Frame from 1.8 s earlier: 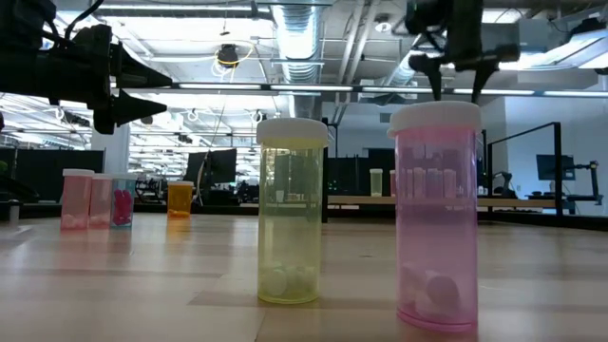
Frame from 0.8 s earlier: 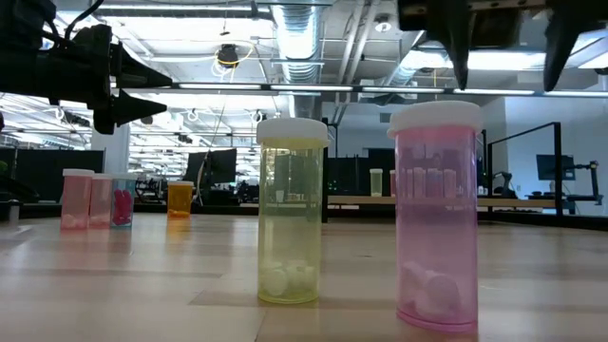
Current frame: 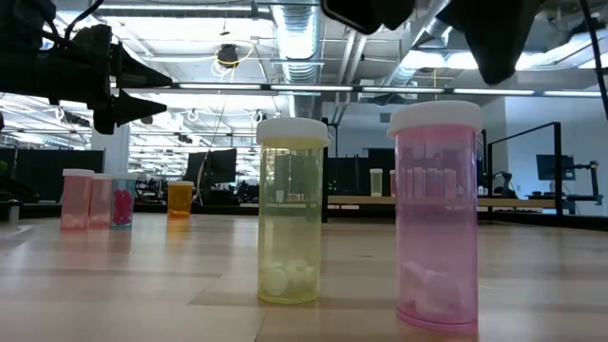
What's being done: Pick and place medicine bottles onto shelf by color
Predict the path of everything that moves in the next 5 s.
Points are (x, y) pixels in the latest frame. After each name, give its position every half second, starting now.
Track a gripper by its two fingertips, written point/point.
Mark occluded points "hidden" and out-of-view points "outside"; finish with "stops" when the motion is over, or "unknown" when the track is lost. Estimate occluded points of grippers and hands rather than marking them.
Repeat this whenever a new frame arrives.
pink medicine bottle: (436, 216) (436, 216) (436, 216) (436, 216) (436, 216) (438, 173) (440, 130) (443, 87) (441, 108) (439, 129) (437, 149)
robot's right gripper: (399, 31)/(501, 85) outside/(534, 82) outside/(483, 92) (408, 91)/(469, 173) (410, 150)/(470, 200) (406, 158)/(450, 191) (463, 157)/(489, 176) (435, 67)/(449, 80) (436, 59)/(447, 66) (463, 123)/(478, 124) (427, 142)/(442, 144)

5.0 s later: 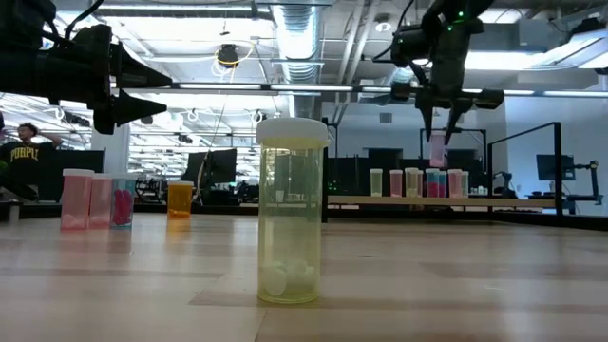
pink medicine bottle: (437, 149) (446, 165) (454, 181) stops
robot's right gripper: (427, 142)/(442, 144) (449, 157)/(464, 157) (443, 178)/(458, 178) (443, 179)/(458, 180) (438, 170)/(467, 172) (442, 146)/(474, 146) (435, 122)/(471, 124) (421, 90)/(483, 105) (433, 33)/(494, 79) outside/(411, 81) (281, 65)/(347, 130)

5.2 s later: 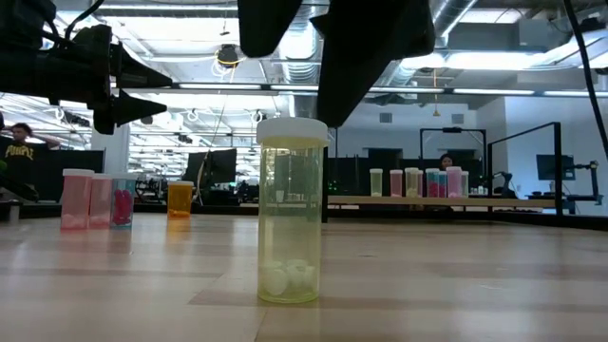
yellow medicine bottle: (290, 210) (290, 210) (296, 193) (303, 176) (311, 150) (329, 85) (377, 88) (458, 137) (490, 159) (485, 166) (482, 180)
robot's right gripper: (266, 62)/(335, 130) (251, 98)/(322, 151) (258, 182)/(334, 210) (278, 193)/(322, 206) (289, 138)/(322, 149) (322, 67)/(340, 74) (372, 89)/(387, 91) (460, 136)/(476, 137) (485, 163)/(500, 162) (483, 167)/(494, 167) (482, 179)/(490, 179)

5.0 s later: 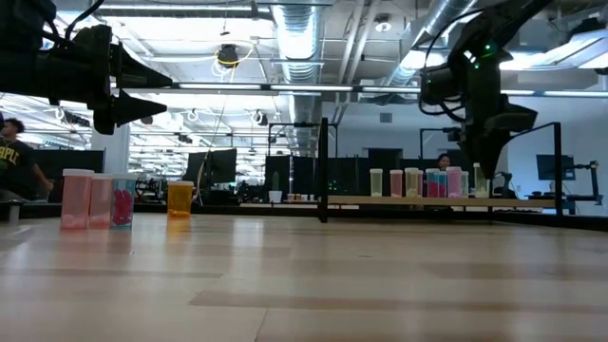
robot's right gripper: (482, 179)/(490, 179) (491, 179)/(498, 180) (484, 187)/(491, 188) (480, 184)/(487, 185) (479, 184)/(489, 185) (476, 173)/(489, 175) (474, 163)/(488, 167) (450, 122)/(470, 127) (416, 41)/(429, 53) outside/(413, 7) outside

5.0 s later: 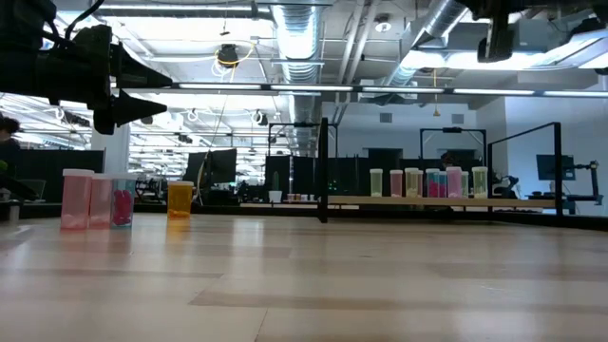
robot's left gripper: (167, 108)/(172, 85) (167, 108)/(172, 85) (167, 108)/(172, 85) (167, 108)/(172, 85) (167, 108)/(172, 85) (167, 108)/(172, 85) (167, 108)/(172, 85) (167, 108)/(172, 85) (165, 93)/(170, 64) (169, 36)/(170, 4) (187, 64)/(209, 45)
robot's right gripper: outside outside (491, 17)/(488, 28) (493, 61)/(491, 71) (488, 72)/(487, 82) (488, 77)/(486, 86) (512, 150)/(512, 157) stops

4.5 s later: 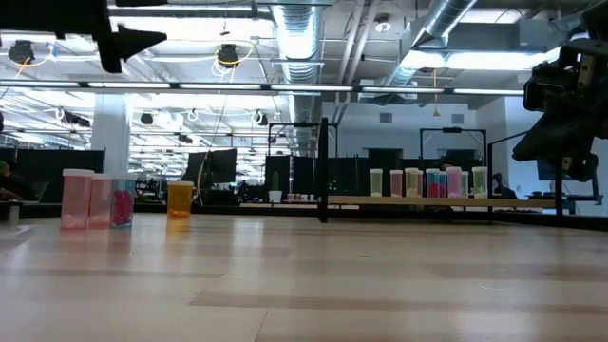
orange medicine bottle: (180, 199) (180, 199) (180, 199) (180, 199) (180, 199) (180, 199) (181, 199) (190, 197) (207, 192) (215, 187) (236, 182)
robot's left gripper: (169, 36)/(170, 4) (187, 64)/(209, 45) (190, 118)/(223, 111) (182, 159)/(218, 160) (173, 166)/(208, 169) (169, 183)/(204, 185) (168, 196)/(198, 197) (178, 196)/(199, 196) (201, 188)/(222, 186) (207, 186)/(231, 184) (209, 178)/(238, 174)

